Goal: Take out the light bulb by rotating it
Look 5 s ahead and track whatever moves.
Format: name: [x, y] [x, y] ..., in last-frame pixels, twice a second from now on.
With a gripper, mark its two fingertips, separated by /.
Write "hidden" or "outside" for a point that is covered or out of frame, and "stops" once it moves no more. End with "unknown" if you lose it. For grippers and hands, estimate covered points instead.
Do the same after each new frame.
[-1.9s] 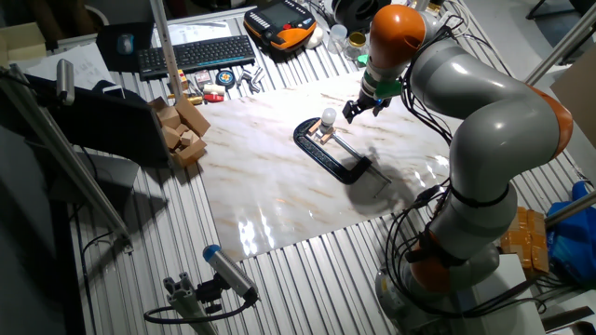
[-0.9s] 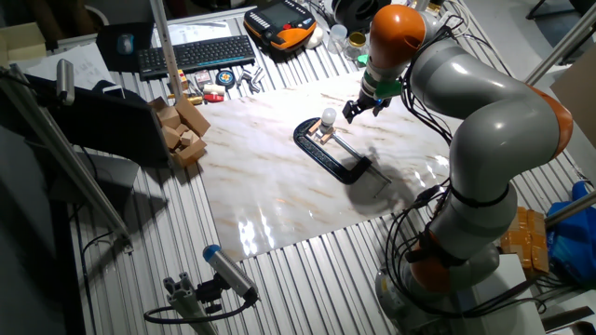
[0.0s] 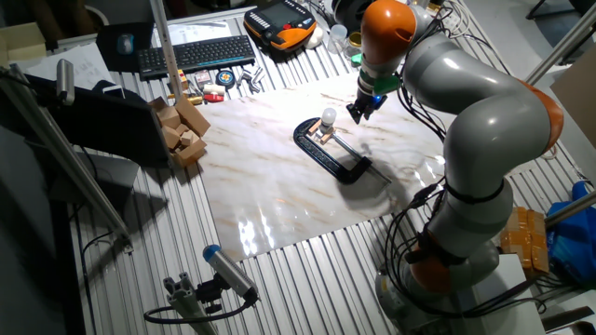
gripper: [355, 122]/[365, 118] [360, 121]/[360, 120] [359, 121]/[359, 121] [352, 120]/[352, 120] [345, 118]/[345, 118] [338, 116]/[338, 116] [337, 116]/[337, 116] [337, 115]/[337, 115] [337, 115]/[337, 115] [335, 111]/[335, 111] [333, 108]/[333, 108]

